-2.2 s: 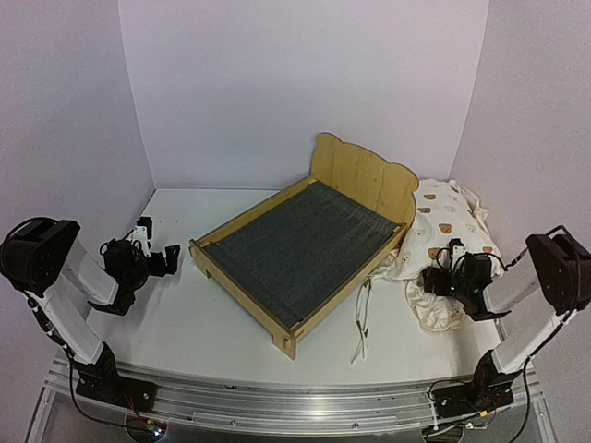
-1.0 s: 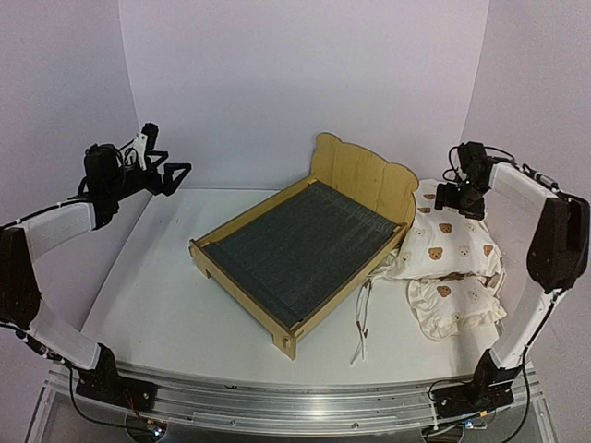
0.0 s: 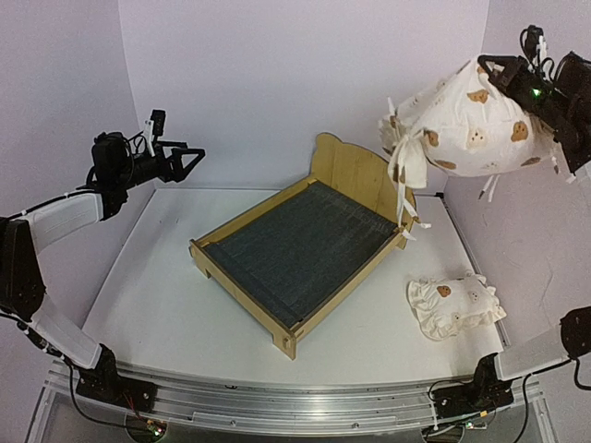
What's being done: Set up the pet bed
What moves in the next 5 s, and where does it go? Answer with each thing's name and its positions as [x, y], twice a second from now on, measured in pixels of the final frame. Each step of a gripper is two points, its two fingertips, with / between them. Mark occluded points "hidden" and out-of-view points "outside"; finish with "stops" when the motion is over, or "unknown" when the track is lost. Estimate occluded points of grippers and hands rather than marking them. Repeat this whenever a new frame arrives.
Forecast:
large bear-print cushion with ties: [466, 125] [299, 198] [230, 264] [231, 269] [233, 256] [235, 233] [246, 224] [276, 247] [282, 253] [285, 250] [293, 242]
robot's left gripper: [185, 146]/[203, 152] [182, 136]/[200, 141] [162, 184]/[186, 178] [155, 217]/[177, 209] [173, 230]/[176, 230] [186, 133]/[186, 134] [251, 131]/[251, 131] [293, 158]/[297, 164] [257, 132]/[275, 148] [230, 220]/[245, 227] [255, 198]/[255, 198]
robot's right gripper: [476, 59]/[476, 59] [283, 130]/[283, 130] [263, 201]/[293, 192] [261, 198]/[287, 206] [258, 233]/[258, 233] [228, 186]/[229, 186] [256, 206]/[256, 206] [336, 246]/[357, 248] [357, 207]/[385, 215] [340, 232]/[349, 235] [367, 202]/[367, 202]

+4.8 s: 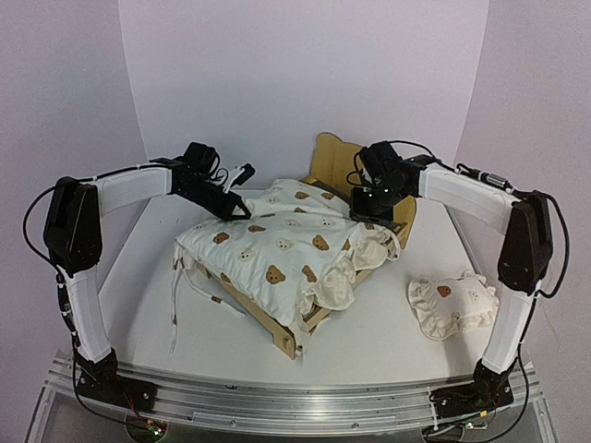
wooden pet bed frame: [307, 243] [307, 243] [307, 243] [307, 243] [307, 244] [315, 252] [329, 266] [327, 264] [313, 254] [302, 242] [306, 242]
large bear-print cushion with ties: [288, 247] [303, 233] [304, 240] [304, 240] [305, 241] [314, 250] [332, 264] [330, 263] [312, 257] [302, 244] [307, 245]
robot's left gripper: [248, 216]/[248, 216] [264, 198]/[264, 198] [254, 190]/[266, 199] [203, 189]/[218, 200] [201, 206]/[215, 218] [217, 241]/[224, 260] [225, 248]/[230, 266] [222, 224]/[232, 238] [225, 256]/[233, 273] [239, 271]/[245, 289] [240, 263]/[246, 281]
robot's right gripper: [356, 218]/[356, 218] [376, 196]/[376, 196] [369, 201]/[391, 204] [412, 196]/[434, 201] [405, 198]/[423, 203] [399, 185]/[415, 190] [422, 217]/[443, 227] [428, 259]/[447, 268] [386, 236]/[403, 244] [340, 204]/[355, 212] [391, 196]/[412, 203]

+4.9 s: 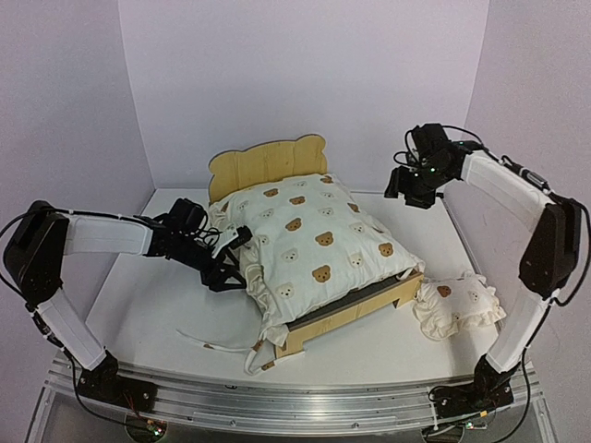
large bear-print cushion with ties: [307, 245] [307, 245] [307, 245] [309, 239] [310, 228] [310, 228] [310, 227] [309, 231] [308, 239] stops
robot's left gripper: [240, 267]/[247, 285] [242, 253]/[246, 276] [282, 277]/[282, 309] [289, 272]/[290, 272] [287, 242]/[287, 243] [284, 240]/[284, 240] [278, 234]/[278, 234] [272, 226]/[278, 242] [239, 236]/[239, 252] [260, 286]/[259, 298] [266, 294]/[266, 294]
robot's right gripper: [386, 196]/[406, 203] [388, 256]/[409, 259] [352, 280]/[375, 280] [339, 279]/[361, 277] [275, 291]/[293, 288] [270, 295]/[271, 295] [277, 260]/[278, 260] [284, 258]/[284, 258] [273, 270]/[273, 270] [267, 265]/[267, 265] [272, 268]/[272, 268]

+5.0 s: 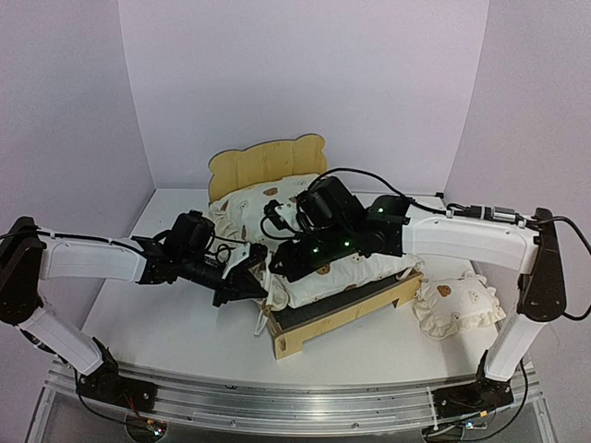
robot's left gripper: [266, 294]/[266, 294] [255, 277]/[255, 277] [258, 268]/[258, 268] [258, 269]/[258, 269] [256, 267]/[256, 267] [255, 271]/[255, 271] [253, 280]/[253, 281] [255, 278]/[255, 279] [256, 276]/[256, 277] [253, 281]/[253, 281] [247, 291]/[247, 291]
robot's right gripper: [273, 268]/[273, 268] [288, 249]/[288, 249] [295, 234]/[295, 234] [285, 246]/[285, 246] [283, 240]/[283, 240] [298, 266]/[299, 266] [303, 266]/[322, 260] [271, 310]/[281, 304] [267, 297]/[272, 295] [274, 295]/[274, 295] [273, 306]/[280, 305]

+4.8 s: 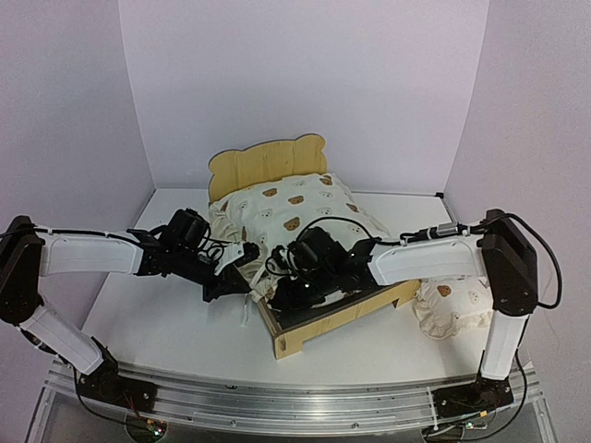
wooden pet bed frame: [306, 242] [304, 243] [302, 244] [302, 245] [303, 246] [303, 246] [298, 235] [273, 229] [251, 232] [239, 234] [239, 234]
large bear-print cushion with ties: [307, 240] [305, 241] [303, 242] [302, 244] [302, 245] [302, 245] [297, 233] [274, 229] [257, 232] [247, 234] [247, 232]
robot's left gripper: [249, 289]/[249, 289] [244, 291]/[244, 291] [237, 292]/[237, 300] [232, 286]/[230, 306] [242, 272]/[240, 291] [240, 253]/[243, 270] [238, 252]/[238, 274] [248, 271]/[242, 297] [253, 278]/[246, 301] [248, 282]/[245, 298] [248, 270]/[248, 272]
robot's right gripper: [274, 304]/[278, 304] [274, 311]/[274, 311] [263, 320]/[264, 320] [272, 318]/[285, 313] [347, 273]/[368, 276] [397, 282]/[420, 287] [398, 272]/[414, 275] [378, 238]/[388, 240] [338, 221]/[353, 221] [341, 232]/[359, 229] [278, 288]/[290, 283]

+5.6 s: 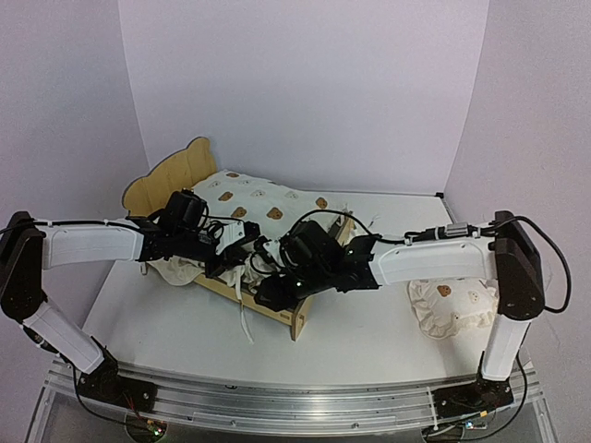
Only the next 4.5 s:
robot's left gripper: [249, 260]/[249, 260] [248, 263]/[248, 263] [248, 264]/[248, 264] [248, 264]/[248, 264] [247, 268]/[247, 268] [248, 275]/[248, 276] [257, 289]/[256, 290] [256, 274]/[254, 294] [247, 266]/[244, 290] [249, 277]/[246, 294]
robot's right gripper: [257, 300]/[268, 294] [249, 289]/[259, 285] [267, 282]/[267, 282] [263, 281]/[263, 281] [267, 294]/[268, 294] [271, 298]/[285, 297] [306, 277]/[329, 278] [318, 272]/[328, 274] [343, 254]/[349, 254] [350, 246]/[364, 246]

